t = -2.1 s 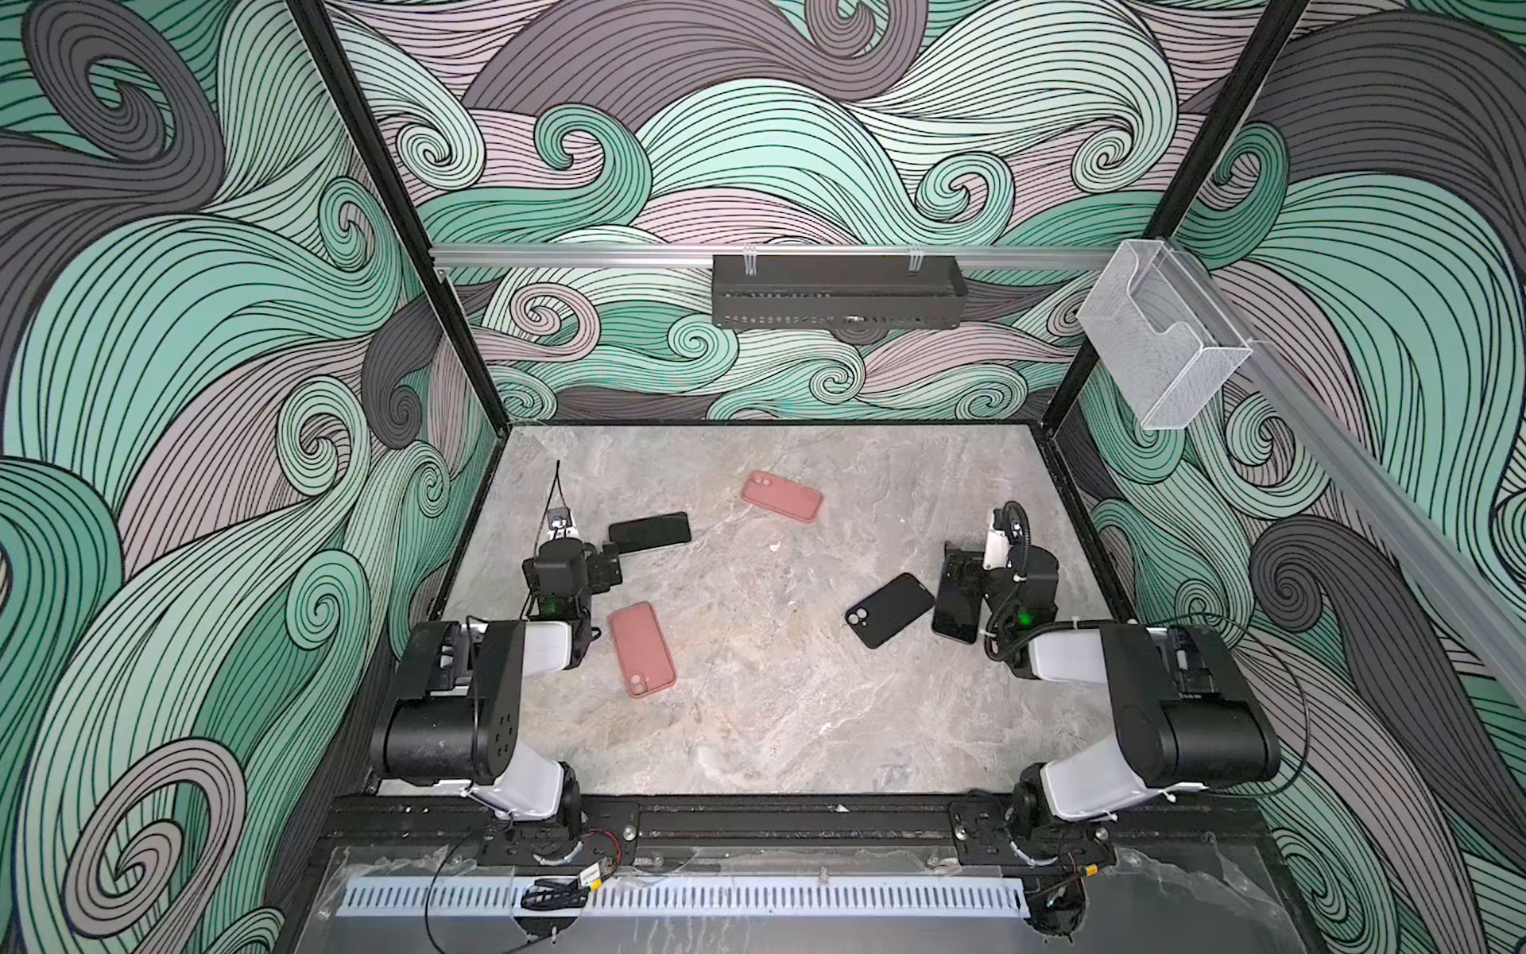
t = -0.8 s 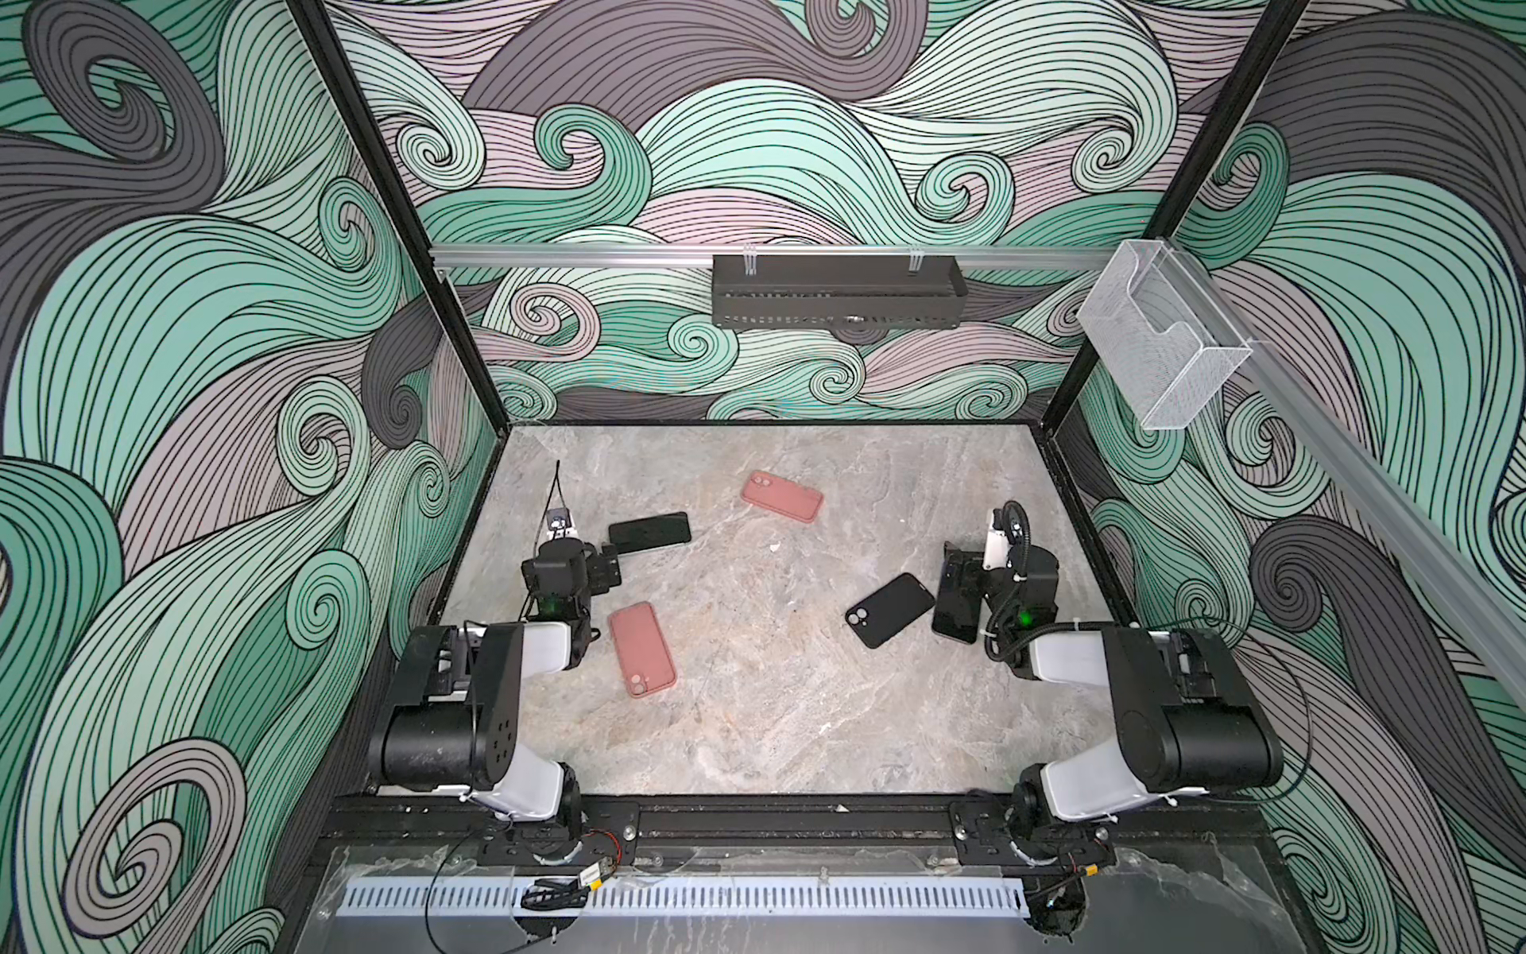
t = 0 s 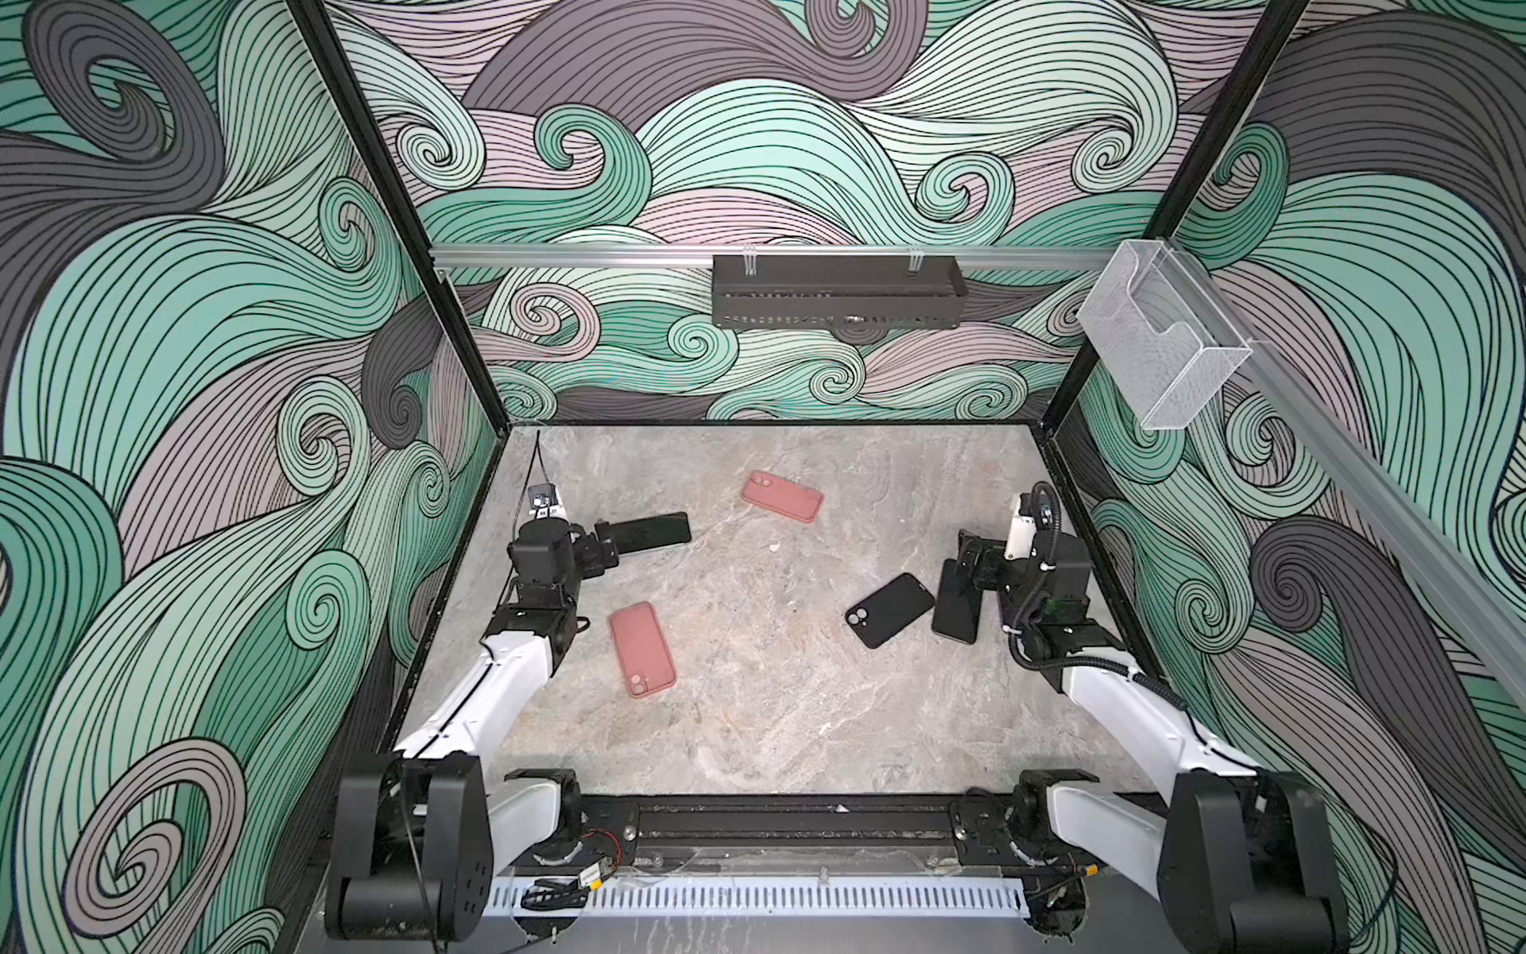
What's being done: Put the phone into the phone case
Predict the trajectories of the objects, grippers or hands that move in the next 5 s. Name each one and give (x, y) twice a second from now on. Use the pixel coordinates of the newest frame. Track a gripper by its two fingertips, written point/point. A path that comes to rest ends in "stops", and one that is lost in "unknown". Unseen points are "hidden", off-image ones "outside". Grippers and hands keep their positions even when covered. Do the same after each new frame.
black phone case: (889, 611) (889, 611) (889, 611) (889, 611) (889, 611) (886, 610) (878, 609) (851, 616) (818, 614) (799, 601) (799, 601)
robot's left gripper: (541, 536)/(601, 523) (611, 543)/(667, 538) (699, 561)/(742, 572) (773, 580)/(808, 595) (827, 596)/(851, 610) (840, 608)/(856, 619) (840, 610)/(843, 612) (807, 612)/(808, 613) (775, 599)/(775, 600) (762, 585)/(762, 587) (752, 550)/(766, 576)
robot's right gripper: (962, 533)/(1021, 539) (953, 541)/(1010, 546) (946, 546)/(1001, 549) (944, 548)/(999, 551) (945, 550)/(1001, 554) (956, 549)/(1013, 554) (956, 550)/(1014, 555) (956, 550)/(1014, 555) (947, 554)/(1002, 558) (909, 570)/(958, 568) (891, 580)/(935, 574)

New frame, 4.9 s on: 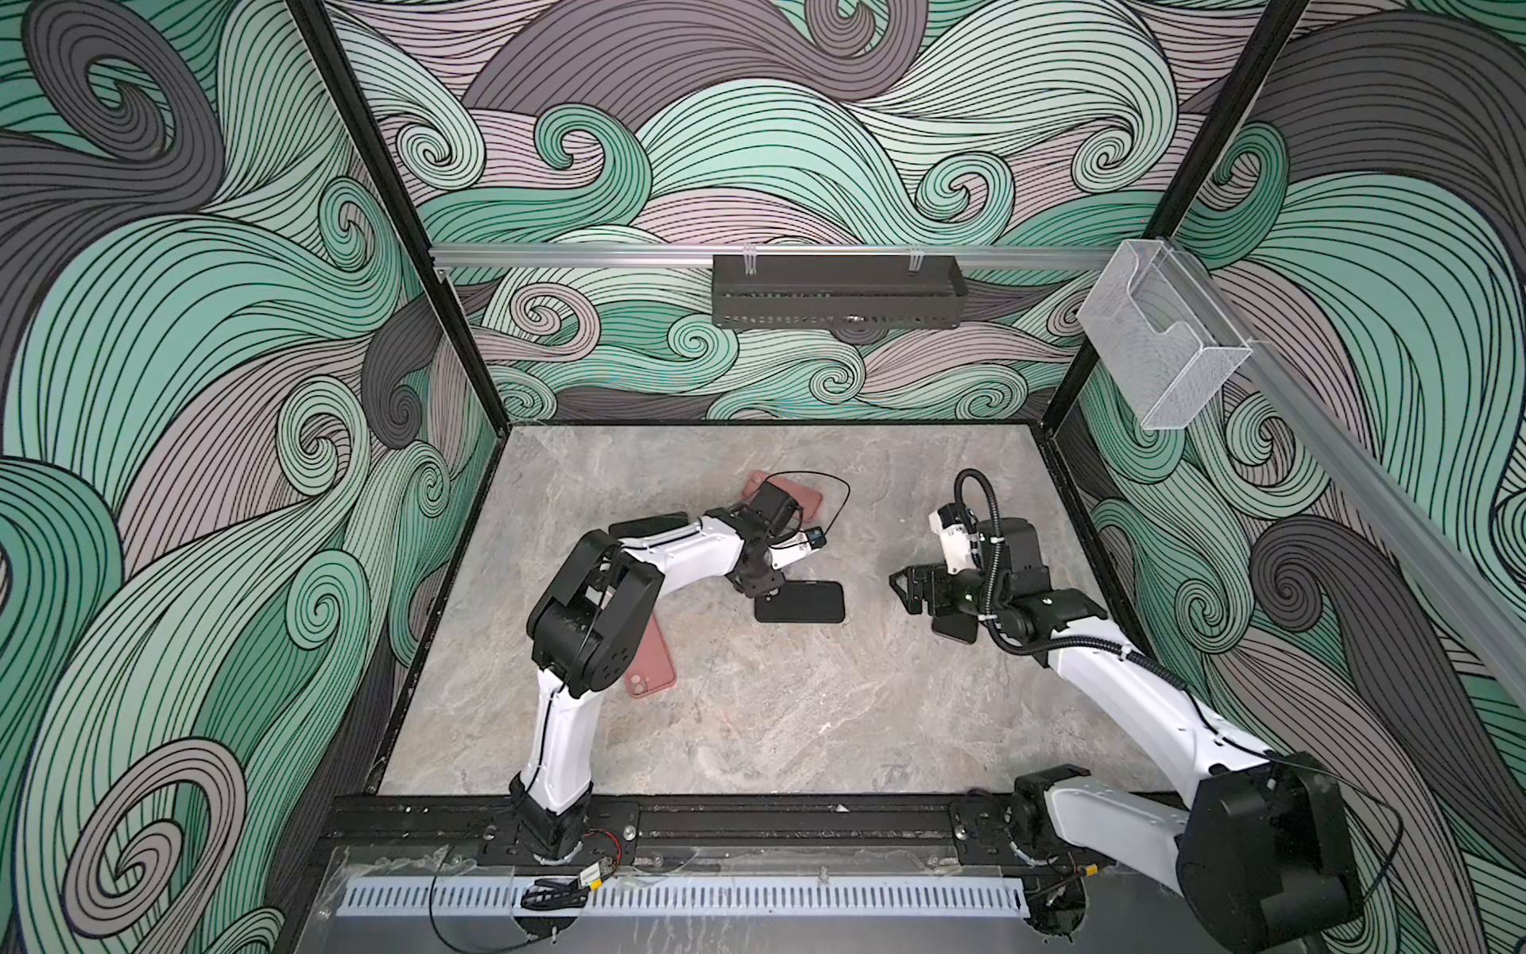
robot's left gripper: (758, 556)/(768, 582) (726, 540)/(757, 552) (708, 602)/(739, 598) (680, 595)/(710, 587) (649, 602)/(679, 590) (632, 604)/(662, 590) (611, 540)/(664, 533) (625, 503)/(667, 531) (637, 509)/(659, 550) (644, 509)/(659, 550) (647, 518)/(662, 558)
robot's right gripper: (892, 580)/(937, 574) (880, 586)/(921, 581) (848, 606)/(880, 606) (833, 606)/(857, 607) (823, 606)/(845, 607) (819, 604)/(847, 604) (836, 590)/(878, 576) (846, 598)/(887, 581) (839, 614)/(876, 591) (843, 625)/(878, 601) (841, 627)/(875, 601)

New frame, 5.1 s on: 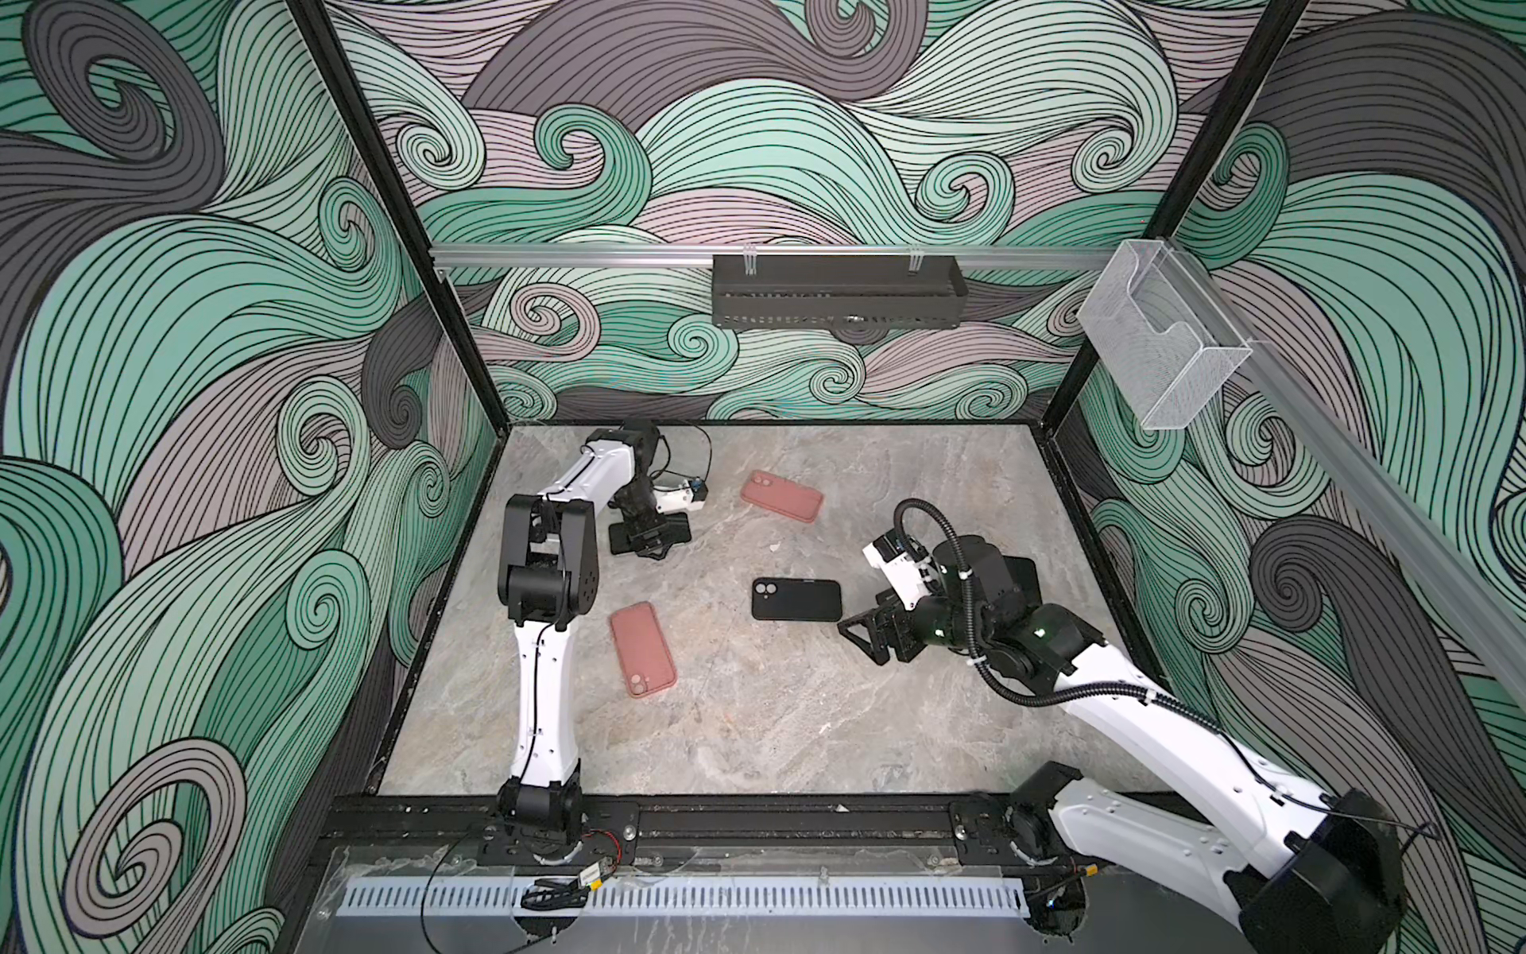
black phone: (649, 532) (650, 534) (654, 538) (658, 541) (677, 537) (720, 542) (757, 556) (780, 565) (782, 562) stops
robot's left gripper: (647, 518)/(661, 557) (643, 520)/(656, 555) (648, 526)/(657, 553) (656, 531)/(664, 558) (675, 525)/(685, 553) (716, 525)/(727, 558) (755, 537)/(765, 575) (771, 542)/(779, 583) (768, 544)/(777, 585) (767, 541)/(776, 583) (768, 538)/(785, 593)
robot's right gripper: (840, 628)/(874, 602) (839, 630)/(872, 603) (838, 631)/(872, 603) (837, 627)/(871, 600) (825, 609)/(862, 590) (809, 586)/(844, 579) (802, 568)/(829, 567) (797, 563)/(815, 563) (796, 556)/(804, 557) (798, 553)/(800, 553) (817, 549)/(819, 549)

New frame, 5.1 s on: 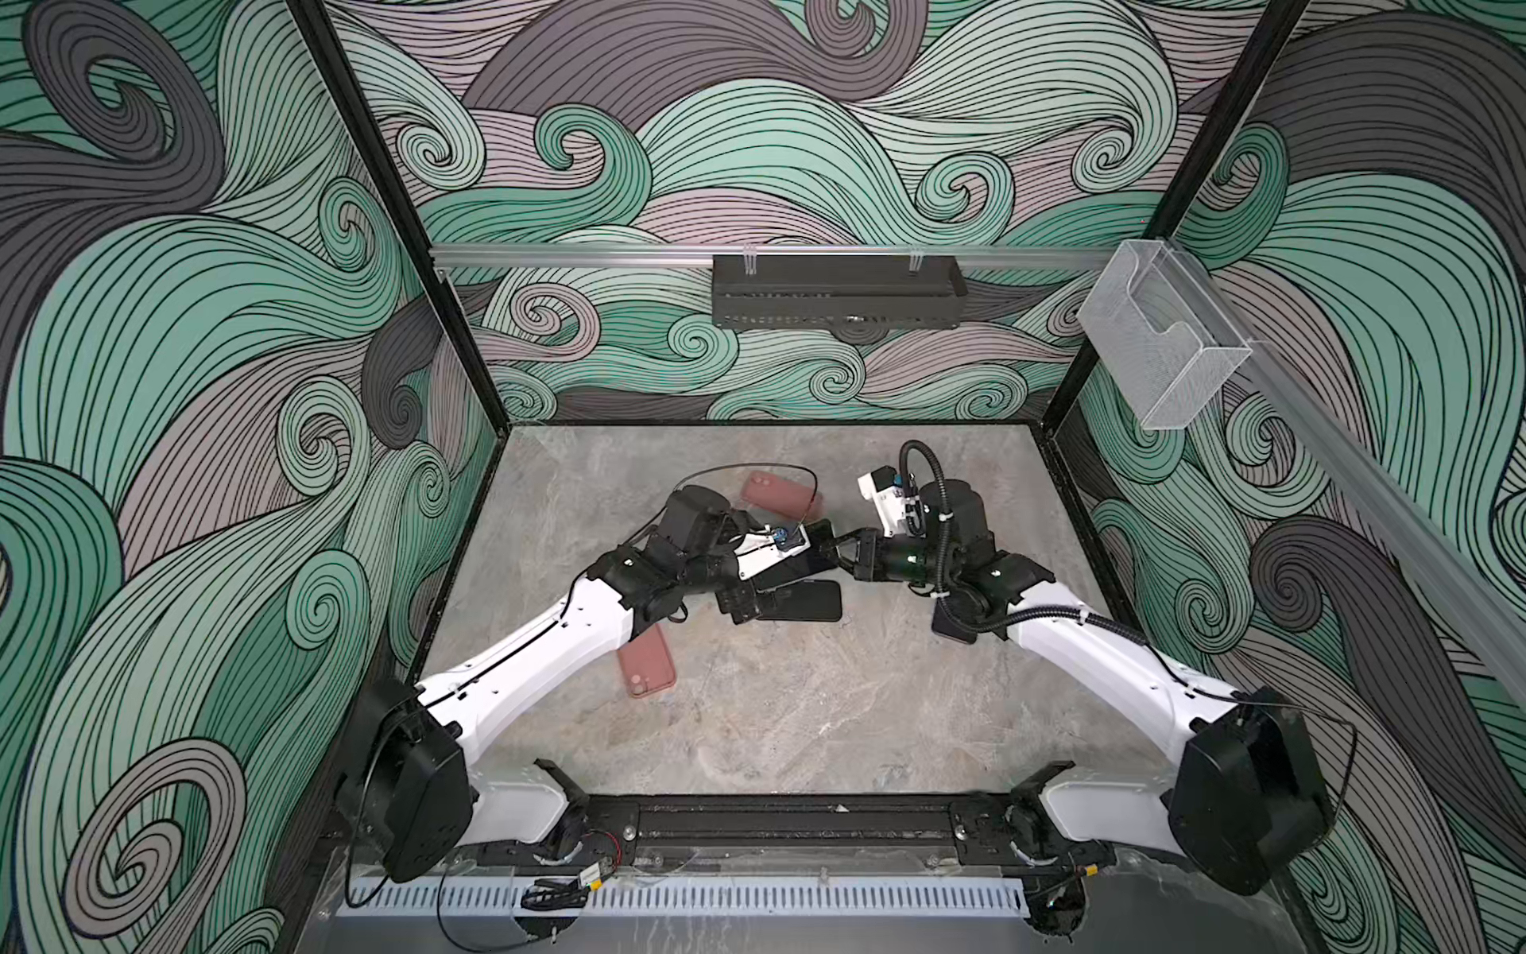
black phone: (794, 556) (825, 551) (833, 562) (835, 569) (835, 578) (833, 582) (831, 584) (827, 584) (822, 585) (814, 586) (803, 585)
robot's left gripper: (768, 536)/(789, 593) (737, 513)/(781, 561) (696, 539)/(754, 559) (690, 563)/(747, 571) (709, 586)/(757, 589) (721, 595)/(755, 595) (732, 601)/(758, 600) (743, 602)/(758, 601) stops
robot's right gripper: (821, 549)/(823, 549) (851, 546)/(853, 546) (861, 568)/(864, 568) (860, 564)/(862, 565) (857, 576)/(860, 577) (859, 580)/(861, 581) (856, 581)/(858, 582) (853, 582)/(855, 583) (849, 581)/(851, 583) (840, 579)/(842, 580) (827, 579)/(829, 580)

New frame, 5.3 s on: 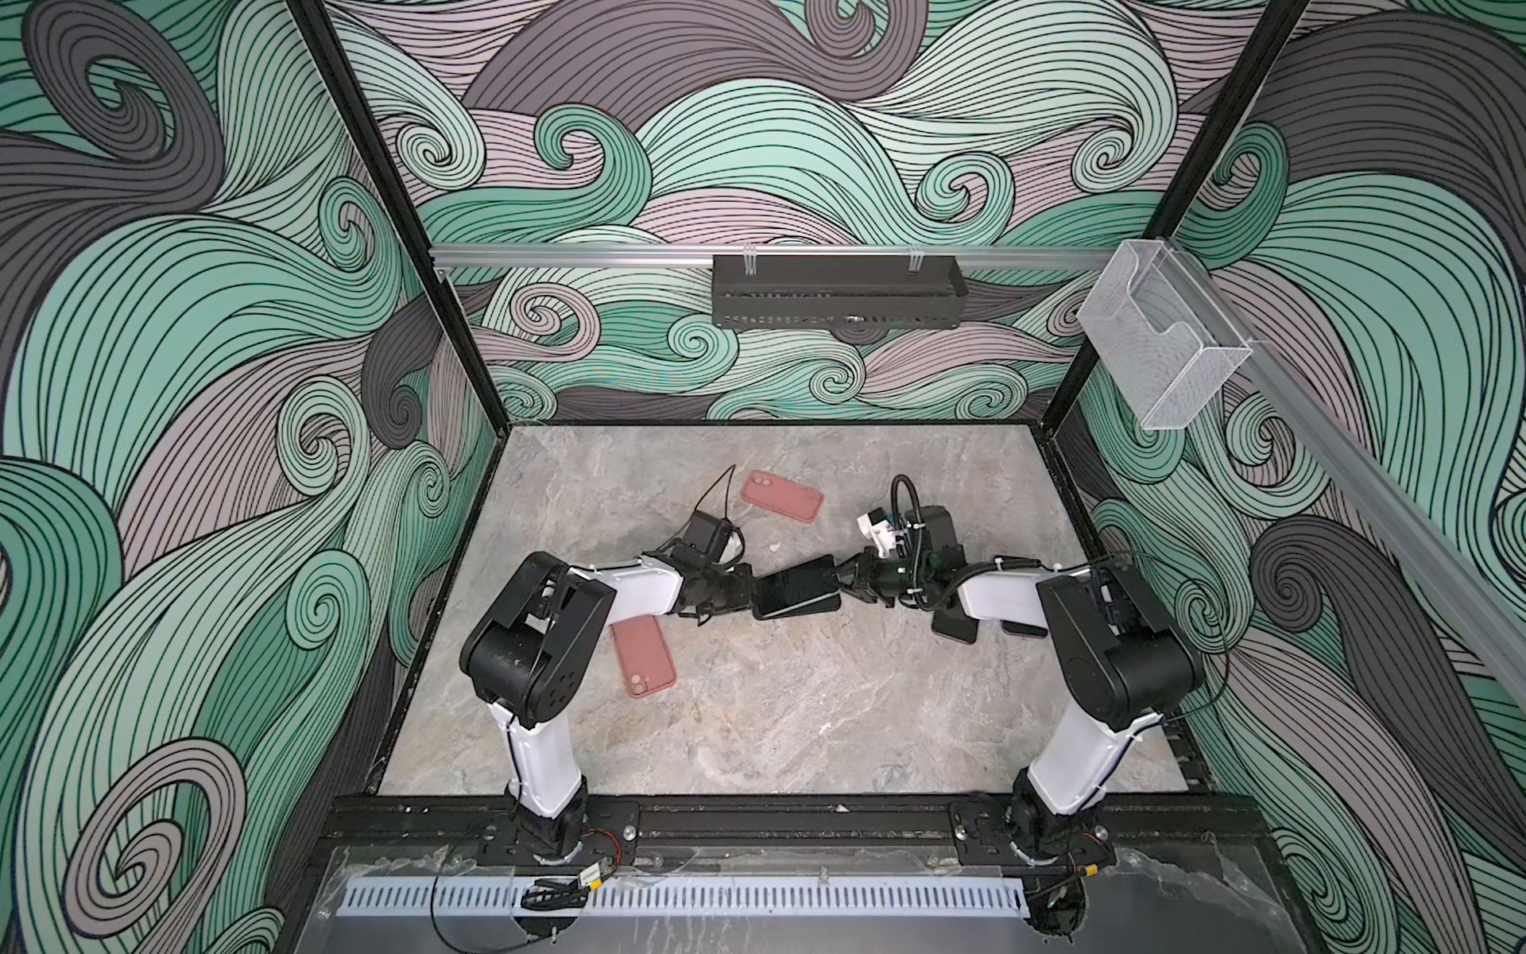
robot's right gripper: (824, 579)/(826, 581) (819, 586)/(823, 589) (821, 601)/(835, 606) (825, 595)/(842, 596) (836, 600)/(851, 600) stops

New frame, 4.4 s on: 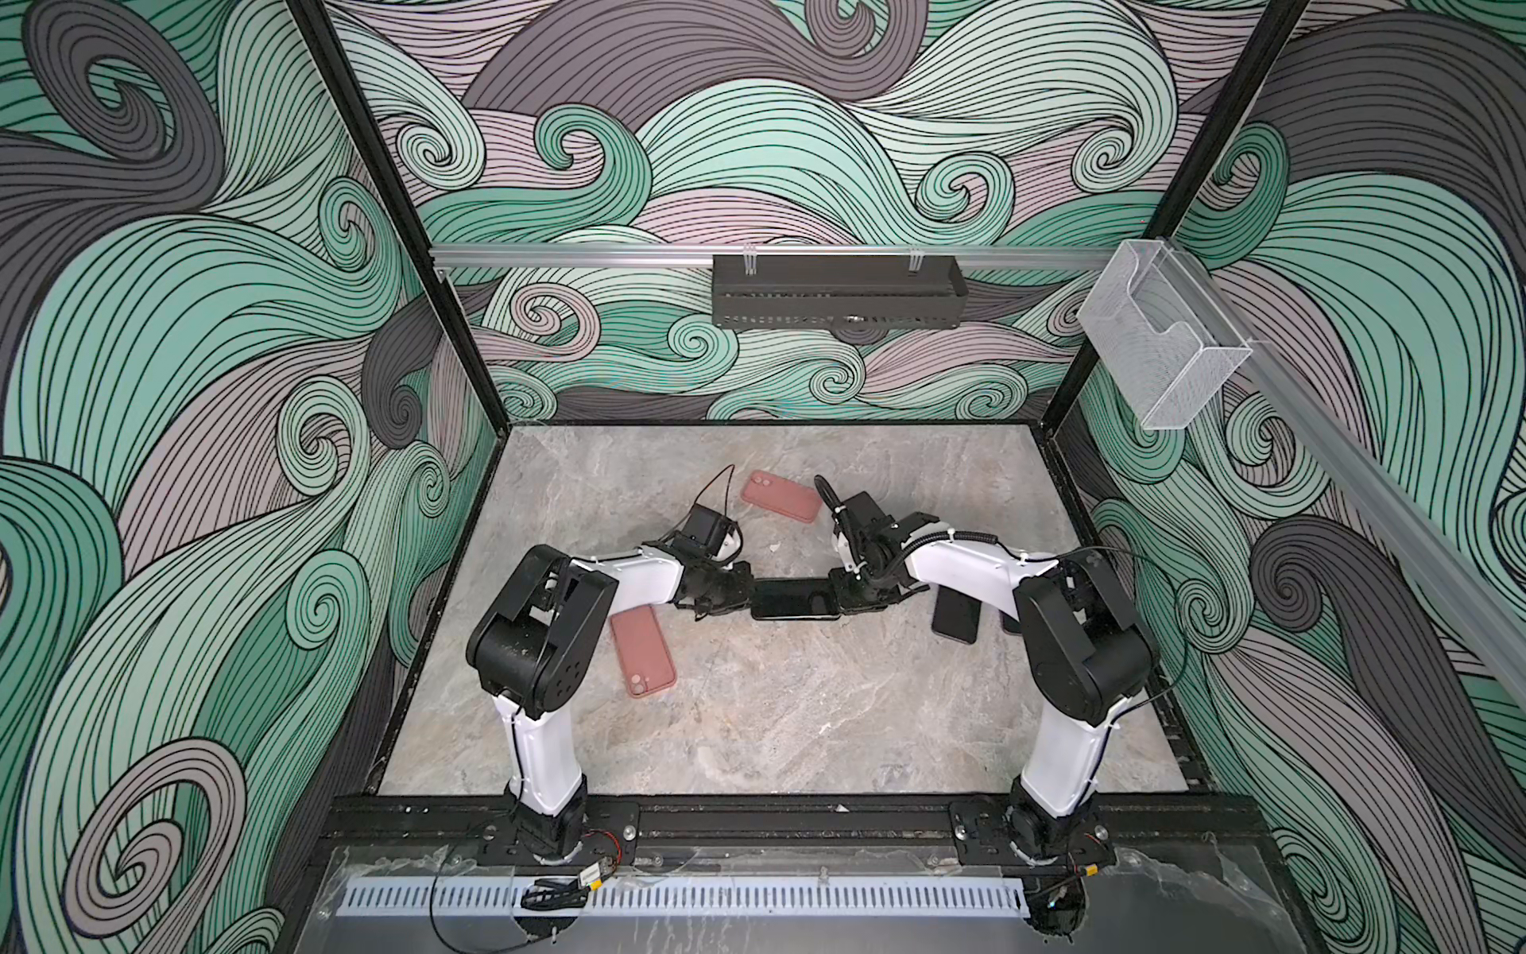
robot's right gripper: (839, 608)/(851, 607) (839, 607)/(849, 605) (835, 606)/(842, 605) (838, 608)/(843, 608) (835, 601)/(841, 600) (832, 594)/(839, 593) (821, 586)/(830, 584) (843, 611)/(852, 609) stops

